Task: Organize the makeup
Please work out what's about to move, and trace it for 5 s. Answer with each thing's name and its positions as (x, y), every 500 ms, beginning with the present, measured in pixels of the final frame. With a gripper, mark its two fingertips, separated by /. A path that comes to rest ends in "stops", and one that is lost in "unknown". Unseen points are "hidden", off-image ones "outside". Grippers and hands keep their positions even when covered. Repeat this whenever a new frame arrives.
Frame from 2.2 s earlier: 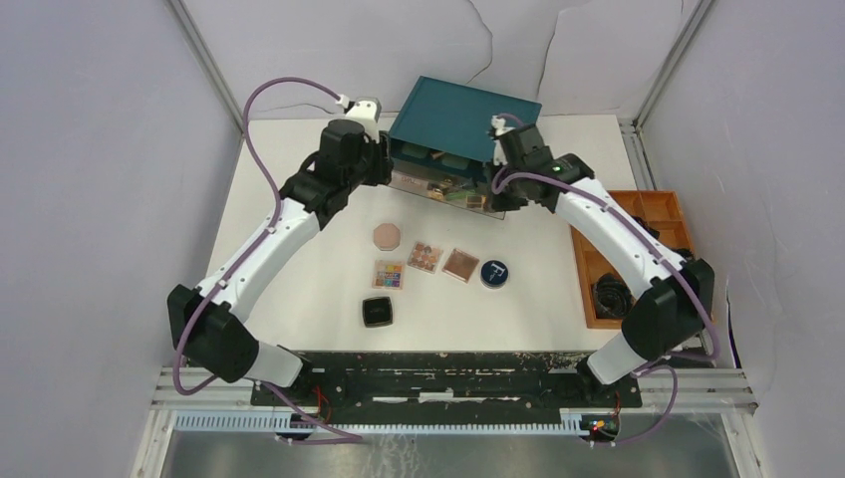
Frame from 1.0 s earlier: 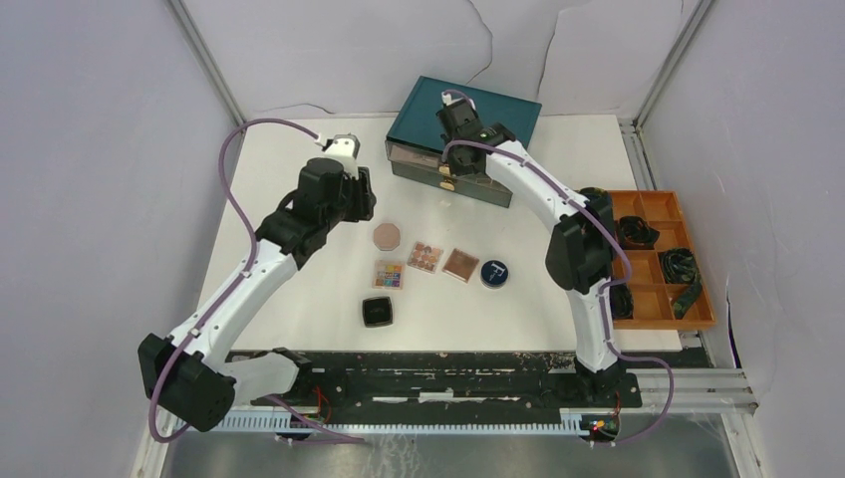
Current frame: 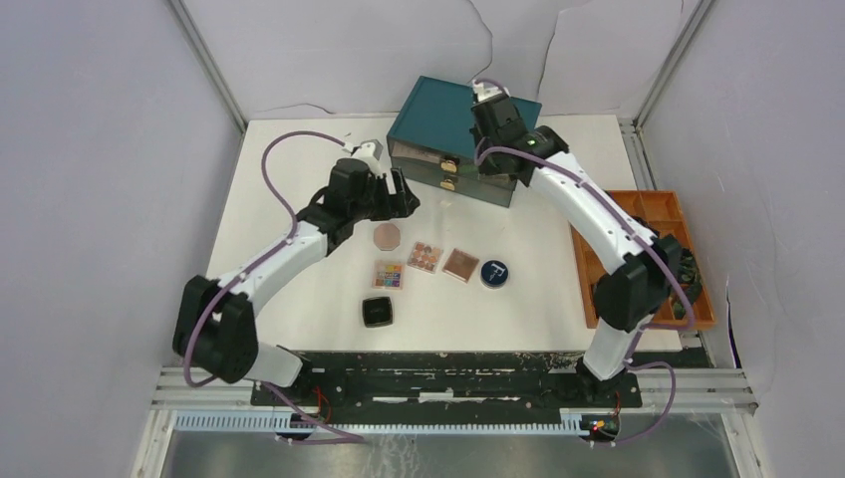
clear lower drawer with gold knob: (454, 178) (454, 178) (454, 178) (454, 178) (454, 179) (453, 182) (452, 184) (448, 192) (445, 199) stops
robot's left gripper: (391, 204)/(418, 202) (430, 202)/(442, 189) (439, 190)/(446, 177) (442, 191)/(448, 179) (444, 188)/(447, 179) (449, 182)/(450, 179) (446, 189)/(447, 185) (434, 217)/(435, 213) (430, 226)/(439, 212) (412, 214)/(433, 201) (373, 234)/(402, 229)
robot's right gripper: (486, 163)/(491, 162) (539, 166)/(547, 165) (542, 166)/(550, 166) (545, 170)/(553, 170) (546, 170)/(553, 171) (546, 171)/(554, 171) (544, 172)/(552, 173) (541, 177)/(548, 177) (531, 183)/(556, 183) (531, 204)/(557, 204) (505, 253)/(531, 251)

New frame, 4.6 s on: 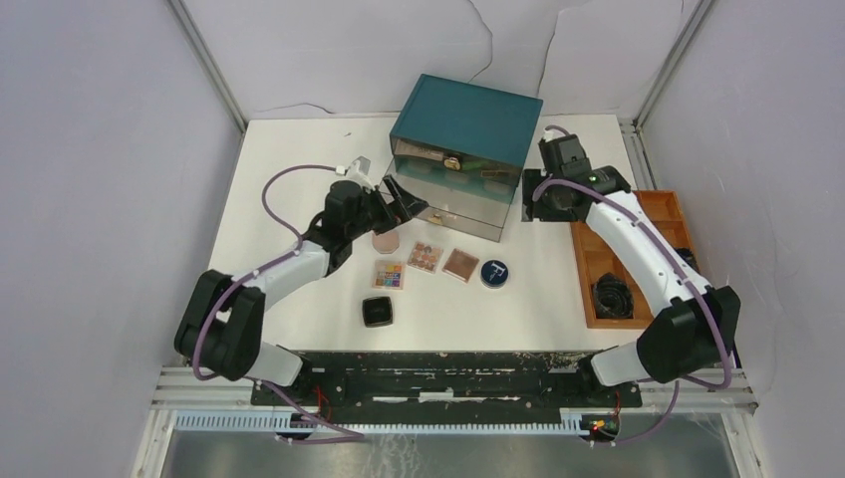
round pink compact: (385, 240) (385, 240) (385, 240) (385, 240) (384, 240) (383, 240) hidden (419, 197) stops
round dark blue jar: (494, 273) (494, 273) (494, 273) (494, 273) (494, 273) (494, 273) (493, 273) (492, 273) (487, 272) (487, 265) (497, 252)
robot's left gripper: (404, 215)/(427, 205) (365, 244)/(395, 241) (362, 239)/(393, 239) (370, 233)/(400, 234) (371, 240)/(395, 242) (372, 219)/(396, 221) (398, 163)/(422, 166) (401, 184)/(428, 188) (395, 173)/(427, 178) (373, 166)/(408, 171) (368, 187)/(402, 193)
robot's right gripper: (524, 217)/(550, 217) (504, 253)/(530, 252) (501, 257)/(527, 255) (500, 256)/(526, 254) (501, 262)/(526, 261) (499, 262)/(524, 261) (493, 265)/(518, 263) (485, 268)/(510, 267) (474, 267)/(499, 267) (475, 273)/(505, 272) (495, 280)/(505, 280)

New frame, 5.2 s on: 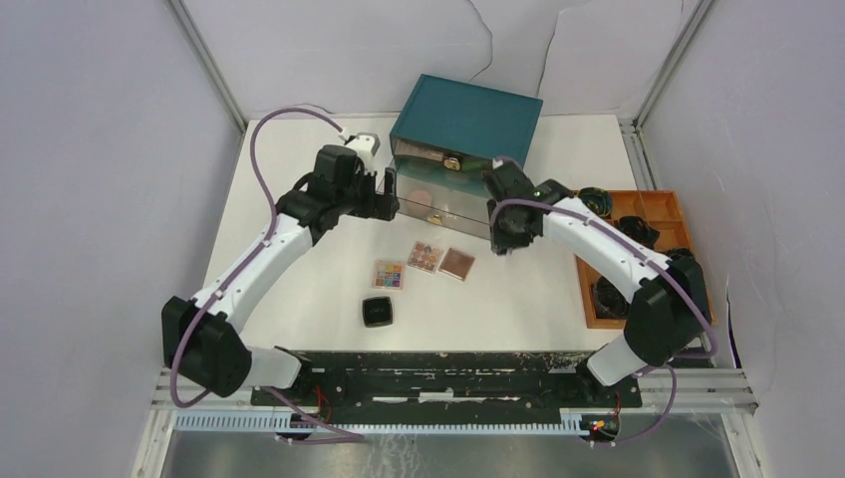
round dark blue jar: (502, 246) (470, 206) (483, 206) (490, 213) (491, 216) (491, 217) hidden hidden hidden hidden hidden
black square compact: (378, 312) (378, 312) (378, 312) (378, 312) (378, 312) (378, 312) (386, 281) (399, 225) (415, 182) (402, 182) (404, 182)
robot's left gripper: (364, 199)/(398, 206) (367, 258)/(398, 263) (369, 285)/(401, 290) (368, 298)/(401, 301) (354, 307)/(390, 305) (361, 310)/(395, 308) (366, 306)/(391, 304) (387, 222)/(415, 221) (405, 171)/(429, 172) (391, 168)/(421, 169) (369, 151)/(405, 151)
robot's right gripper: (495, 249)/(505, 248) (465, 205)/(475, 203) (477, 201)/(495, 199) (470, 204)/(500, 200) (471, 211)/(504, 203) (475, 198)/(510, 191) (484, 192)/(521, 185) (494, 242)/(532, 235) (487, 257)/(523, 252) (463, 257)/(499, 252) (438, 258)/(474, 259)

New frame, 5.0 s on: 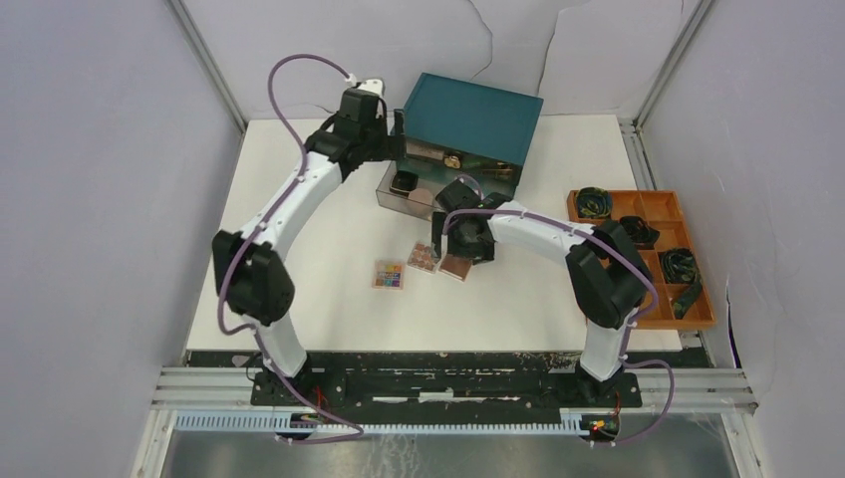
brown square palette: (456, 264) (456, 264) (456, 264) (458, 265) (461, 222) (466, 189) (476, 197) (474, 205) stops
pink-toned eyeshadow palette: (424, 256) (424, 256) (424, 256) (423, 256) (422, 256) (423, 256) (424, 256) (442, 256) (540, 251) (520, 246) (520, 246)
multicolored eyeshadow palette: (388, 275) (388, 275) (388, 275) (388, 275) hidden hidden hidden (398, 272) (455, 263) (466, 261) (466, 261)
robot's left gripper: (367, 150)/(403, 150) (355, 205)/(390, 206) (350, 206)/(385, 208) (349, 232)/(383, 234) (364, 275)/(396, 276) (369, 279)/(401, 281) (373, 277)/(405, 278) (378, 269)/(410, 271) (387, 268)/(398, 269) (379, 266)/(402, 267) (413, 264)/(437, 263)
robot's right gripper: (437, 259)/(472, 261) (443, 261)/(478, 269) (443, 258)/(476, 267) (451, 260)/(473, 265) (456, 242)/(482, 246) (462, 187)/(486, 192) (467, 190)/(492, 193) (463, 188)/(497, 190) (475, 173)/(513, 178) (499, 225)/(538, 226) (504, 243)/(543, 244)

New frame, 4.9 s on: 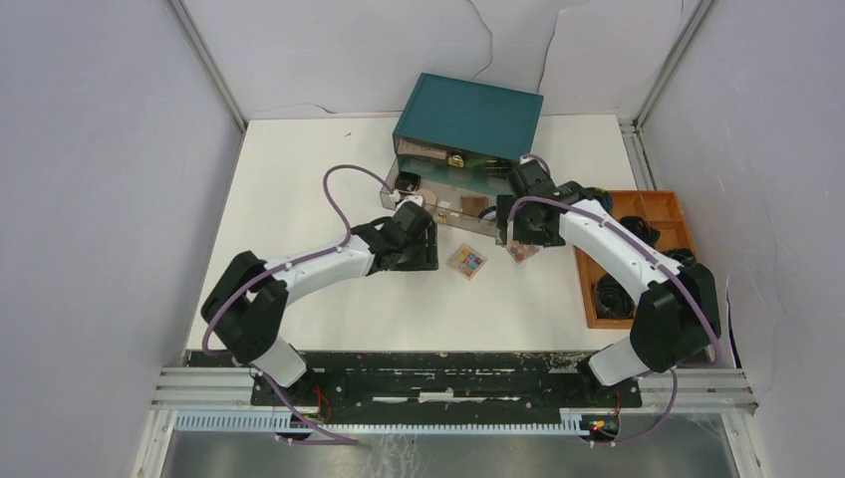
pink-toned eyeshadow palette: (520, 246) (520, 246) (521, 247) (522, 248) (529, 250) (502, 207) (478, 201) hidden hidden hidden hidden
robot's left gripper: (412, 264)/(436, 264) (415, 272)/(439, 271) (414, 271)/(437, 270) (410, 271)/(433, 270) (410, 272)/(433, 271) (405, 278)/(428, 277) (401, 274)/(425, 274) (391, 277)/(424, 277) (369, 279)/(404, 278) (362, 288)/(397, 284) (362, 289)/(397, 285)
robot's right gripper: (504, 243)/(543, 244) (511, 256)/(547, 250) (508, 247)/(541, 237) (508, 246)/(532, 240) (517, 254)/(542, 251) (480, 183)/(505, 183) (461, 184)/(495, 185) (443, 227)/(479, 215) (458, 274)/(488, 256) (458, 272)/(483, 250) (458, 272)/(477, 255)

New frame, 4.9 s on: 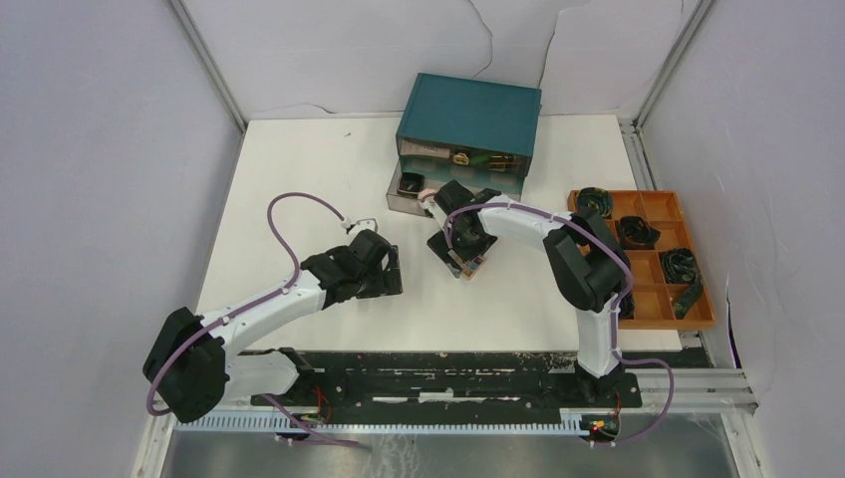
clear lower drawer with gold knob: (454, 194) (454, 194) (454, 194) (454, 194) (454, 194) (454, 194) (454, 194) (454, 194) (456, 192) (460, 180) (465, 171)
round pink compact: (429, 199) (429, 199) (429, 199) (429, 199) (429, 199) (429, 199) (429, 199) (429, 199) hidden (437, 176) (442, 171)
round dark blue jar: hidden hidden (502, 207) (502, 207) (502, 207) (502, 207) (502, 207) (502, 207) (504, 202) (509, 185) (515, 175)
brown square palette: hidden hidden (478, 202) (478, 202) (478, 202) (478, 202) (478, 202) (478, 202) (480, 199) (483, 181) (489, 173)
pink-toned eyeshadow palette: hidden hidden (478, 201) (478, 201) (478, 201) (478, 201) (478, 201) (478, 201) (480, 198) (483, 180) (489, 171)
multicolored eyeshadow palette: (466, 261) (464, 256) (448, 199) (448, 189) (455, 190) (449, 188) (448, 184) (448, 184) (450, 182) (457, 173) (464, 167)
robot's left gripper: (362, 289)/(397, 285) (362, 290)/(397, 286) (363, 290)/(398, 286) (360, 288)/(395, 283) (358, 289)/(393, 284) (355, 288)/(390, 283) (356, 283)/(391, 280) (396, 254)/(406, 254) (441, 213)/(441, 213) (428, 196)/(428, 196) (433, 180)/(433, 180)
robot's right gripper: (456, 274)/(479, 254) (459, 270)/(478, 255) (434, 203)/(457, 187) (451, 189)/(475, 175) (458, 198)/(481, 186) (446, 199)/(476, 182) (457, 193)/(489, 177) (511, 150)/(513, 149) (546, 153)/(546, 153) (552, 159)/(552, 159) (554, 170)/(554, 170)

